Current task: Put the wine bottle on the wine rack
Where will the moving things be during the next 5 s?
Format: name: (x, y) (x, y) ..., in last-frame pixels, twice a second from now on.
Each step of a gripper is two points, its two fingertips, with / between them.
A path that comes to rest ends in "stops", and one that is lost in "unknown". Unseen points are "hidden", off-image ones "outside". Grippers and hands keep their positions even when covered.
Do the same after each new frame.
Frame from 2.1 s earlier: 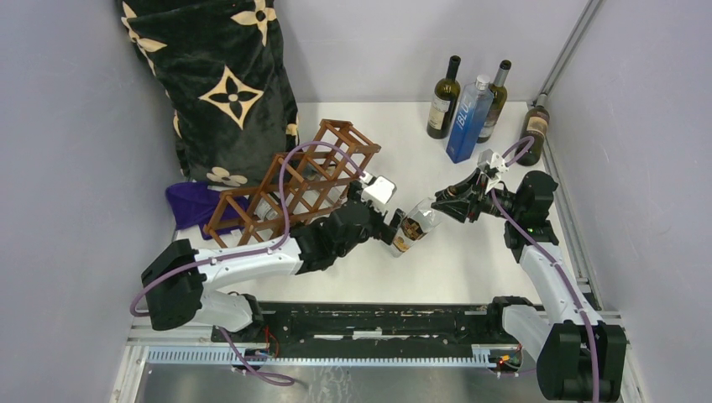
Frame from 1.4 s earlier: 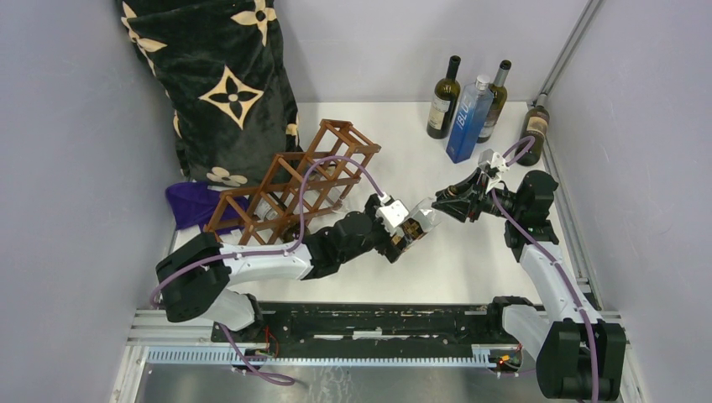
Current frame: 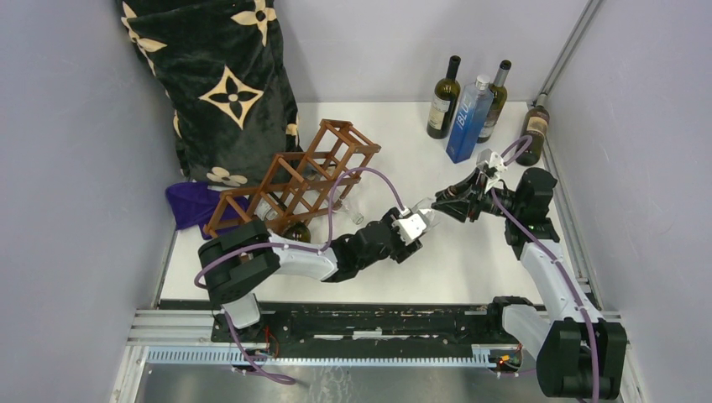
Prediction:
clear bottle with black-gold label: (416, 226) (408, 241) (403, 254) (401, 262) (399, 268) (395, 275) (397, 278) (401, 275) (403, 271) stops
robot's left gripper: (404, 222)/(418, 241) (393, 239)/(403, 260) (387, 249)/(396, 272) (385, 258)/(392, 281) (381, 259)/(387, 283) (380, 267)/(384, 291) (381, 266)/(384, 291) (388, 261)/(390, 287) (386, 258)/(388, 283) stops
robot's right gripper: (434, 203)/(437, 195) (435, 213)/(444, 183) (442, 214)/(451, 182) (446, 222)/(453, 190) (446, 229)/(451, 194) (448, 243)/(450, 208) (443, 264)/(440, 231) (439, 287)/(433, 258) (437, 281)/(434, 257) (436, 278)/(436, 268) (435, 275)/(434, 265)

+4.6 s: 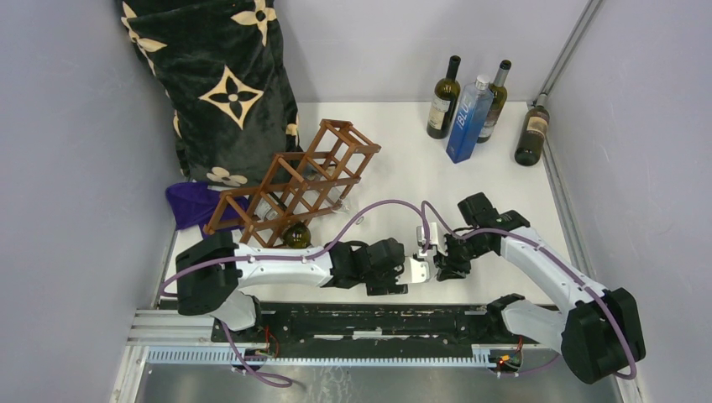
clear bottle with black-gold label: (400, 269) (399, 267) (406, 263) (409, 258) (410, 257) (409, 260) (407, 260) (406, 261) (409, 262) (413, 260) (420, 250)
robot's left gripper: (384, 258)/(386, 283) (382, 256)/(386, 280) (382, 236)/(393, 269) (377, 221)/(393, 256) (376, 232)/(390, 267) (391, 245)/(398, 278) (397, 251)/(401, 275) (396, 255)/(399, 278) (396, 254)/(399, 278) (396, 243)/(403, 276) (385, 197)/(403, 234)
robot's right gripper: (436, 278)/(435, 268) (435, 273)/(434, 263) (443, 268)/(443, 259) (444, 264)/(443, 254) (445, 262)/(444, 251) (446, 263)/(445, 253) (447, 268)/(445, 250) (439, 281)/(434, 247) (428, 274)/(425, 250) (434, 275)/(431, 250) (438, 264)/(438, 239)

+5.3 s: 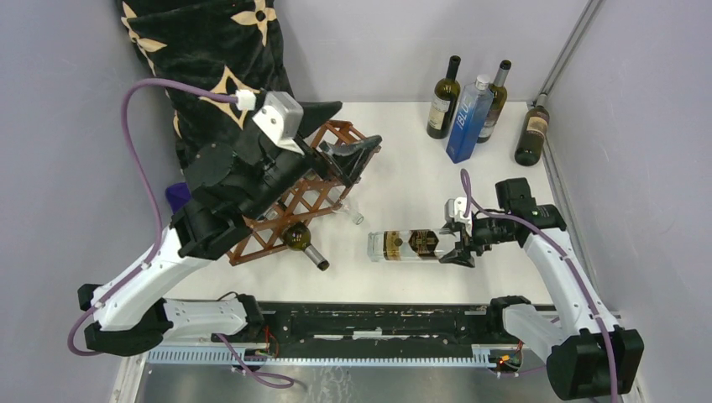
clear bottle with black-gold label: (418, 245) (397, 233) (376, 231) (363, 235) (356, 229) (349, 223) (344, 220) (334, 213) (324, 206) (315, 201) (306, 194)
robot's left gripper: (346, 104)/(382, 135) (328, 74)/(367, 80) (298, 64)/(339, 57) (287, 62)/(331, 54) (288, 61)/(333, 53) (286, 60)/(330, 53) (279, 58)/(323, 49) (270, 54)/(314, 44) (253, 53)/(297, 41) stops
robot's right gripper: (439, 258)/(439, 232) (416, 251)/(422, 225) (390, 253)/(399, 230) (375, 255)/(387, 236) (364, 256)/(377, 238) (359, 248)/(373, 230) (352, 241)/(367, 225) (342, 233)/(359, 220) (330, 224)/(347, 213) (319, 216)/(337, 207) (307, 206)/(326, 199)

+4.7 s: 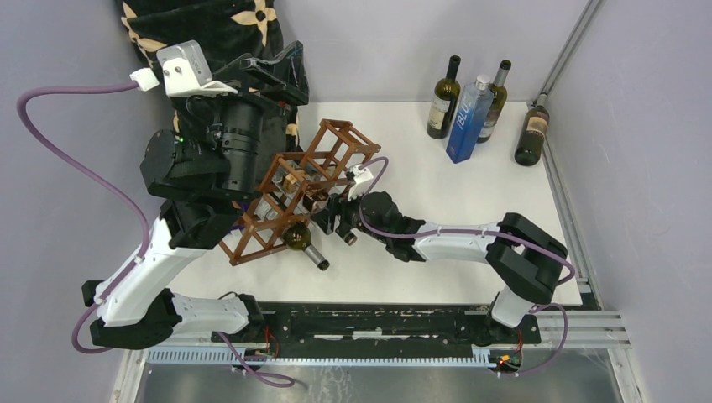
robot's left gripper: (252, 53)/(298, 42) (246, 53)/(292, 41) (246, 52)/(291, 42) (305, 95)/(343, 116) (411, 178)/(436, 202) (462, 193)/(486, 209) (492, 201)/(508, 215) (498, 195)/(508, 203) (503, 188)/(511, 196) (503, 194)/(513, 202) (505, 189)/(517, 203)
robot's right gripper: (313, 212)/(332, 204) (306, 207)/(325, 199) (311, 204)/(334, 188) (370, 196)/(386, 170) (447, 145)/(471, 124) (457, 139)/(478, 124) (457, 142)/(480, 128) (461, 134)/(486, 124) (461, 132)/(486, 123) (464, 133)/(489, 123) (468, 139)/(491, 128)

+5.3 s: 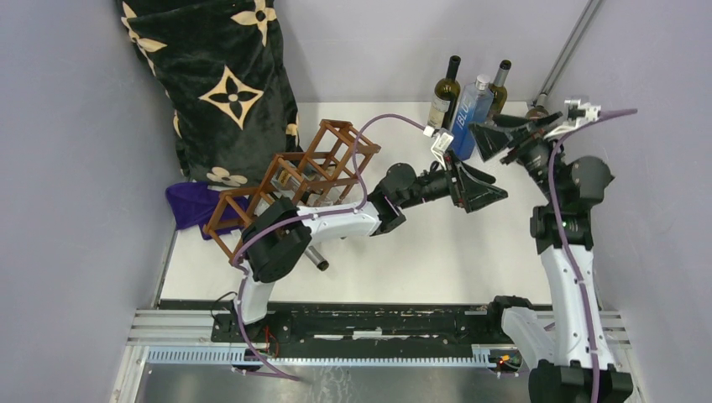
blue square bottle: (468, 121) (468, 121) (468, 121) (468, 121) (468, 121) (468, 121) (472, 134) (464, 168) (450, 195) (437, 215) (434, 218)
robot's left gripper: (496, 179)/(507, 193) (451, 180)/(470, 199) (374, 151)/(405, 174) (343, 169)/(372, 195) (340, 170)/(368, 197) (339, 170)/(367, 196) (343, 173)/(370, 201) (374, 196)/(388, 231) (387, 195)/(397, 231) (413, 209)/(420, 244) (420, 210)/(432, 240)
robot's right gripper: (472, 121)/(496, 114) (514, 91)/(557, 89) (486, 99)/(521, 90) (470, 63)/(505, 50) (458, 95)/(489, 83) (463, 101)/(487, 92) (468, 118)/(490, 111) (472, 156)/(494, 154) (457, 184)/(475, 181) (451, 193)/(467, 190) (448, 197)/(462, 193)

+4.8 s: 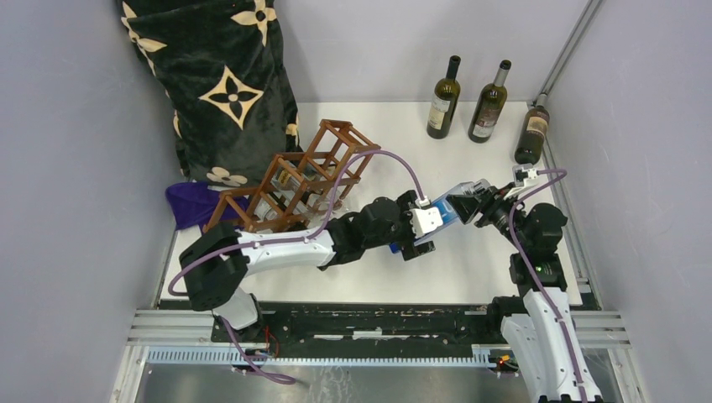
blue square bottle: (435, 217) (432, 220) (417, 249) (397, 272) (377, 286) (369, 289) (368, 288) (368, 287) (367, 287) (367, 287) (373, 287)
robot's left gripper: (420, 210)/(431, 243) (422, 214)/(431, 235) (406, 243)/(413, 265) (385, 268)/(389, 289) (366, 281)/(368, 303) (359, 282)/(360, 304) (356, 283)/(357, 305) (361, 276)/(362, 299) (358, 278)/(358, 300) (358, 279)/(358, 301) (366, 275)/(365, 300)
robot's right gripper: (449, 195)/(464, 192) (447, 198)/(461, 194) (449, 188)/(475, 169) (436, 216)/(457, 186) (424, 252)/(435, 221) (419, 268)/(425, 237) (416, 278)/(418, 247) (413, 291)/(411, 259) (408, 297)/(406, 272) stops

